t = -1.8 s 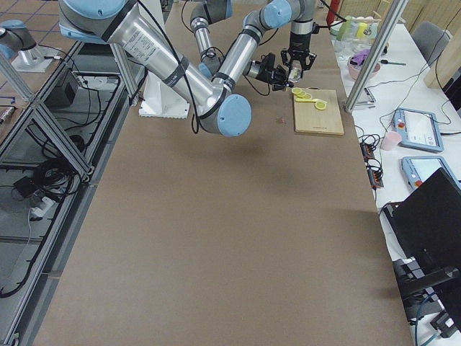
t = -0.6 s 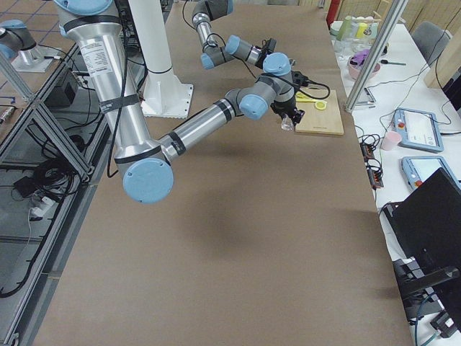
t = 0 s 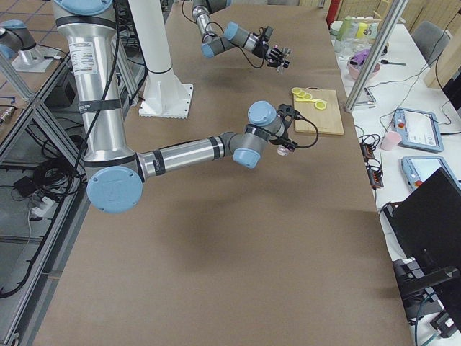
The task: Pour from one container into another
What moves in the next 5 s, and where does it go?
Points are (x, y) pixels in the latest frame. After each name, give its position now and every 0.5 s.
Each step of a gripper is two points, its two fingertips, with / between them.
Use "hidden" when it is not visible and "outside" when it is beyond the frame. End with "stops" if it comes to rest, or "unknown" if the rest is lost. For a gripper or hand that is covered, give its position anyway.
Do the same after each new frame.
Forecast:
small clear glass: (283, 149) (285, 159) (283, 157) (281, 155) (280, 156) (279, 156) stops
steel jigger: (283, 60) (279, 50) (275, 44) (272, 41) (273, 45) (273, 48) (271, 52) (266, 55) (263, 57) (260, 59) (258, 61)
robot's left gripper: (289, 64)/(288, 67) (284, 53)/(283, 56) (281, 47)/(280, 49) (277, 45)/(276, 47) (277, 49)/(276, 51) (278, 54)/(277, 55) (276, 55)/(275, 57) (270, 58)/(269, 60) (267, 60)/(266, 62) (265, 63)/(264, 65) (264, 64)/(263, 66)
robot's right gripper: (282, 143)/(292, 149) (285, 156)/(293, 161) (283, 150)/(291, 155) (279, 150)/(287, 155) (276, 150)/(283, 155) (276, 149)/(283, 155) (275, 152)/(282, 157) (278, 152)/(284, 159) (280, 156)/(286, 162) stops

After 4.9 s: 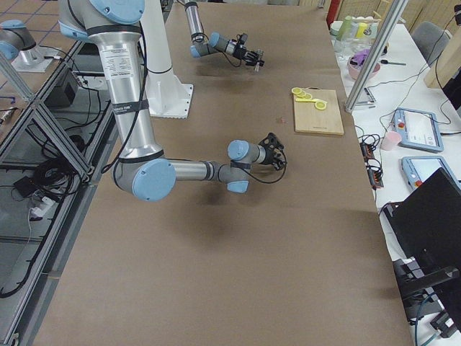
robot's right gripper: (280, 157)/(286, 164) (275, 151)/(285, 164) (264, 154)/(274, 168) (244, 164)/(256, 177) (240, 182)/(255, 195) (248, 185)/(263, 198) (252, 195)/(266, 212) (261, 218)/(268, 241) (259, 230)/(260, 254) (265, 207)/(261, 230) (262, 205)/(259, 228)

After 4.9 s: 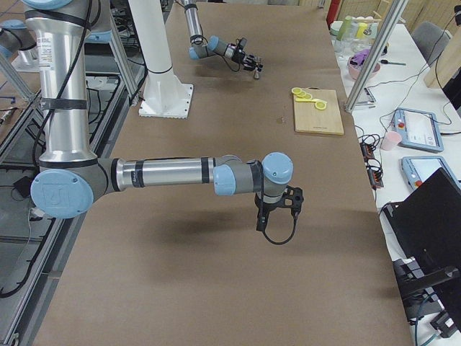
robot's left gripper: (263, 67)/(261, 71) (262, 67)/(261, 71) (262, 66)/(261, 71) (262, 65)/(260, 72) (262, 63)/(258, 72) (261, 61)/(258, 70) (255, 58)/(252, 67) (245, 59)/(241, 67) (241, 53)/(237, 61) (242, 48)/(238, 56) (246, 47)/(242, 56)
robot's right gripper: (263, 204)/(260, 227) (260, 207)/(257, 230) (258, 209)/(254, 231) (257, 210)/(253, 232) (257, 215)/(254, 236) (259, 212)/(256, 234) (263, 208)/(261, 230) (263, 208)/(261, 230) (266, 206)/(266, 228) stops

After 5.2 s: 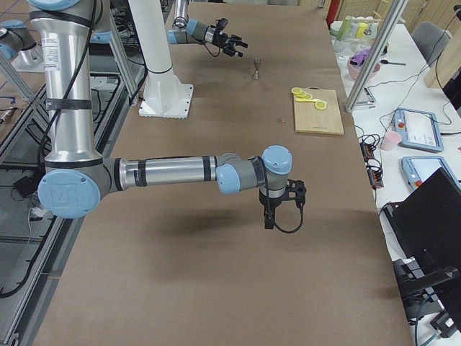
robot's left gripper: (247, 47)/(243, 56) (252, 48)/(247, 58) (257, 48)/(252, 58) (261, 48)/(255, 59) (267, 48)/(261, 59) (275, 42)/(269, 52) (279, 33)/(275, 42) (282, 22)/(278, 29) (274, 8)/(270, 15) outside/(255, 4) outside

